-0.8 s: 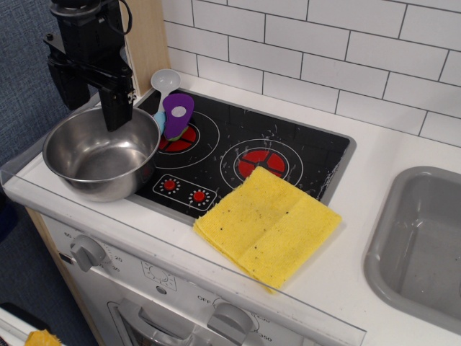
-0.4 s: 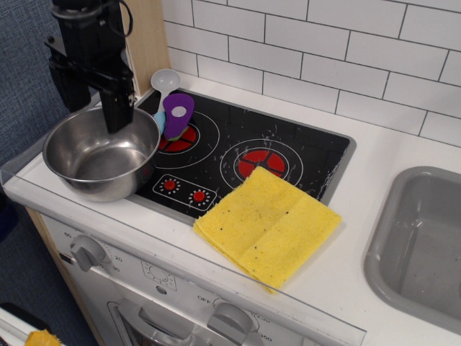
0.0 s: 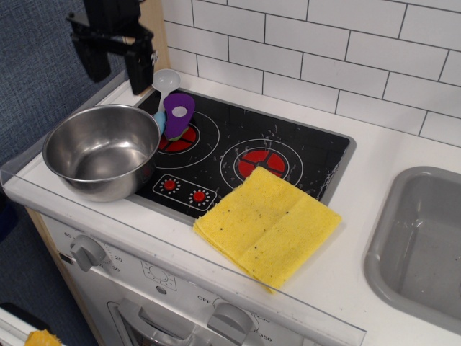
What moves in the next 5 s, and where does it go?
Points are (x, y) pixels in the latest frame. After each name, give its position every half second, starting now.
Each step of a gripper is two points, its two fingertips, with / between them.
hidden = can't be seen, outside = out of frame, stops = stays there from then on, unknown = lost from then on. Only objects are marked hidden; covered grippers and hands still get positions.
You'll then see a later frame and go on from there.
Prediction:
purple toy eggplant: (178, 115) (178, 115) (178, 115) (178, 114) (182, 112) (186, 82) (190, 71) (232, 112) (259, 155) (256, 173) (241, 179)
grey spoon with blue handle: (162, 105) (162, 105) (162, 105) (165, 102) (171, 102) (199, 112) stops
black robot gripper: (99, 79)/(141, 92) (122, 93)/(166, 101) (145, 110)/(189, 113) (148, 128)/(192, 132) (156, 133)/(192, 138) (162, 112)/(185, 114) (164, 106)/(186, 110) (201, 144)/(222, 150) (224, 175)/(243, 187) (230, 184)/(257, 201) (231, 185)/(272, 207)

